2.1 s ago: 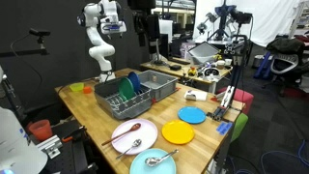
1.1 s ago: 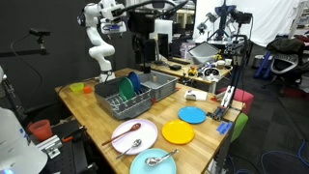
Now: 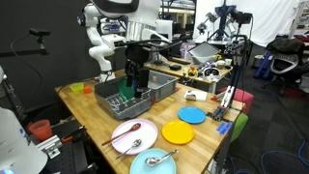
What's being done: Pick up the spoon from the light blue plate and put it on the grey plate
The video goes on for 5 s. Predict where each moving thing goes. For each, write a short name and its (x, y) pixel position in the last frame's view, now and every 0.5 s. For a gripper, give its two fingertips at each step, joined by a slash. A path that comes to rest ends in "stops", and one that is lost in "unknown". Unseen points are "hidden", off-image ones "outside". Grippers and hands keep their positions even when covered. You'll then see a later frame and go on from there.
gripper: (139, 97)/(130, 87) (139, 117)/(131, 105) (143, 142)/(134, 126) (145, 140)/(137, 124) (164, 146)/(156, 130) (178, 153)/(168, 137) (180, 161)/(170, 144) (181, 162)/(169, 147) (181, 162)/(169, 148) (179, 162)/(170, 150) (177, 160)/(173, 155)

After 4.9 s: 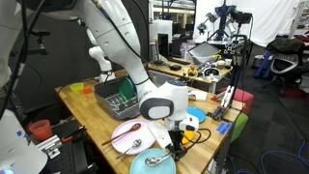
large silver spoon: (160, 159) (162, 162) (164, 160) (158, 148) (151, 138) (148, 134) (145, 130) (142, 126) (139, 121) (142, 118) (144, 122)
gripper: (177, 161)/(172, 154) (177, 158)/(175, 156) (179, 156)/(177, 153) (174, 144)/(172, 142) (164, 131)/(161, 129) (157, 127)/(155, 126) (154, 126)/(151, 125) (142, 123)/(139, 124) (138, 117)/(135, 117) (138, 110)/(135, 111) (142, 113)/(140, 113)

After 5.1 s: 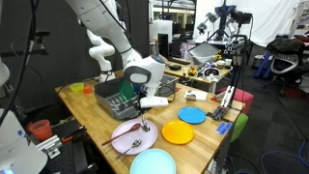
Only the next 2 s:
large silver spoon: (144, 123) (143, 126) (141, 128) stops
gripper: (142, 114)/(140, 114) (141, 118)/(139, 118) (141, 119)/(139, 119) (140, 122)/(138, 122) (141, 122)/(138, 122)

